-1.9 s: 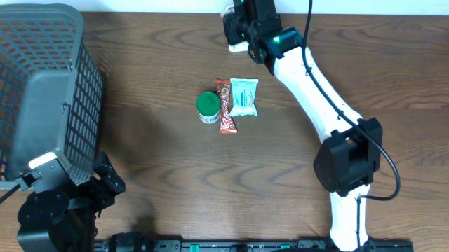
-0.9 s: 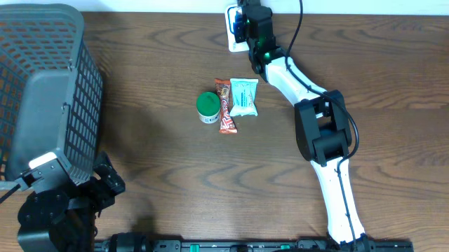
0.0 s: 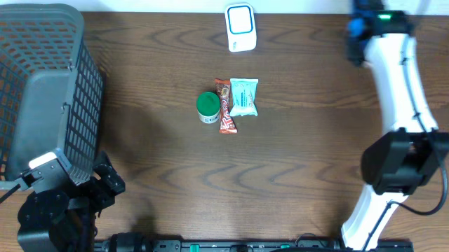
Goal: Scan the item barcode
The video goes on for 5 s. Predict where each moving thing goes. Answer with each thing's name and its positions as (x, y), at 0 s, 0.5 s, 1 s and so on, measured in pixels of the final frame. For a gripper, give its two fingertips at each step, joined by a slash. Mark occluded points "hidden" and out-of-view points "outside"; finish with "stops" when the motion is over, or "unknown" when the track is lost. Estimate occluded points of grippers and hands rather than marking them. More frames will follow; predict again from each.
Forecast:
light blue wipes packet: (243, 97) (243, 97) (243, 97) (243, 97) (245, 97) (247, 97) (257, 92) (256, 79) (241, 74) (226, 77) (238, 79)
small orange packet: (366, 61) (446, 115) (447, 134) (448, 153) stops
robot's right gripper: (367, 53)/(382, 53) outside (439, 102)/outside (275, 75)/(308, 82) (230, 96)/(256, 102) (250, 96)/(251, 96) (255, 94)/(256, 94) (255, 86)/(255, 85) (242, 74)/(242, 72) (217, 84)/(217, 83) (238, 80)/(238, 79)

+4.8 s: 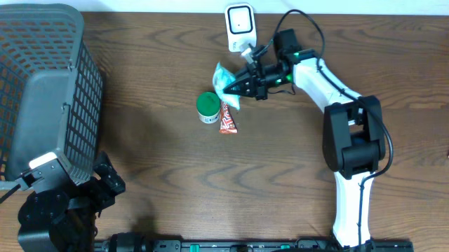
light blue wipes packet: (226, 85) (244, 72) (229, 56) (194, 32) (197, 34) (210, 43) (232, 42) (268, 31) (236, 67) (234, 63) (244, 38)
robot's right gripper: (226, 87)/(226, 86) (249, 75)/(249, 74) (236, 52)/(236, 50) (183, 31)/(184, 28) (197, 45)/(197, 42) (206, 60)/(206, 57) (232, 48)/(232, 46) (266, 32)/(266, 32) (234, 69)/(234, 69) (231, 66)/(231, 66) (242, 83)/(243, 83)

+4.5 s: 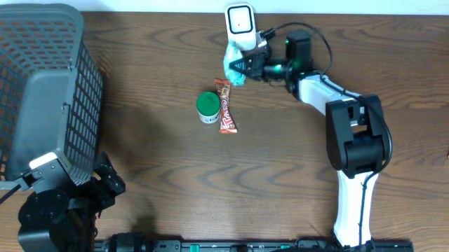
light blue wipes packet: (234, 63) (244, 38) (254, 13) (252, 26) (250, 37) (250, 38) (281, 66) (382, 93) hidden hidden hidden
robot's right gripper: (231, 66)/(231, 66) (242, 83)/(243, 83) (253, 16)/(256, 16) (242, 34)/(246, 34) (245, 35)/(251, 35) (249, 36)/(251, 36) (275, 66)/(278, 65) (396, 93)/(398, 93) (413, 110)/(446, 127) (313, 37)/(343, 46) (196, 99)/(228, 105)

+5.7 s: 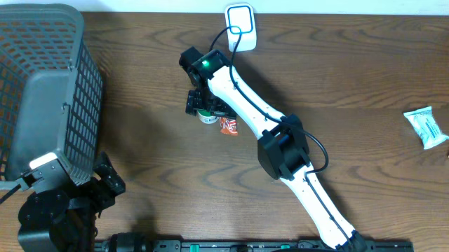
white jar with green lid: (208, 108) (224, 97) (238, 87) (248, 76) (244, 99) (234, 111) hidden hidden hidden (237, 14) hidden
red candy bar: (226, 108) (236, 101) (244, 98) (247, 107) (248, 111) stops
robot's right gripper: (197, 113)/(227, 118) (205, 114)/(224, 116) (233, 72)/(255, 77) (236, 68)/(258, 72) (230, 110)/(251, 114) (221, 120)/(240, 127) (202, 25)/(222, 22) outside outside (229, 7)/(249, 6) (267, 19)/(289, 16)

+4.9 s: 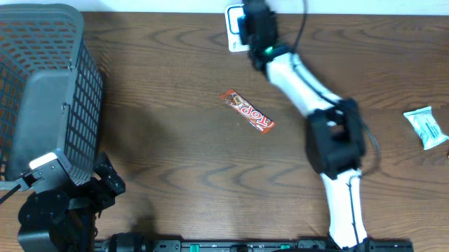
light blue wipes packet: (426, 127) (426, 127) (429, 127) (431, 127) hidden hidden (448, 164) stops
white jar with green lid: hidden (357, 71) (390, 97) (417, 120) (425, 122) (417, 112) stops
red candy bar: (248, 111) (248, 111) (248, 111) (248, 111) (248, 111) (248, 111) (248, 111) (247, 111) (246, 114) (247, 123) (245, 120)
robot's right gripper: (249, 17)/(269, 13) (347, 71)/(370, 74) (386, 106)/(407, 115) (424, 126)/(447, 137) (425, 62)/outside (345, 19)/(383, 25) (237, 105)/(262, 89) (238, 119)/(255, 103) (250, 109)/(250, 109) (242, 124)/(242, 124) (242, 119)/(242, 119)

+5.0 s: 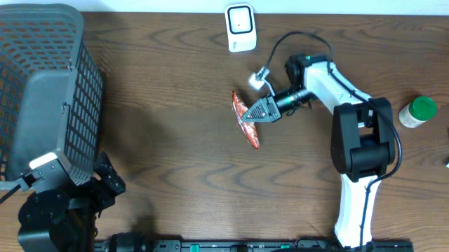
red candy bar: (245, 120) (236, 106) (232, 98) (237, 104) (239, 115) (238, 110) (237, 105) (236, 98) (235, 90) (261, 53) (255, 21)
robot's right gripper: (242, 119)/(242, 119) (234, 103)/(234, 103) (232, 99)/(232, 99) (235, 103)/(235, 103) (237, 110)/(237, 110) (239, 117)/(239, 117) (238, 114)/(238, 114) (233, 94)/(233, 94) (235, 89)/(235, 89) (263, 48)/(263, 48) (254, 22)/(254, 22)

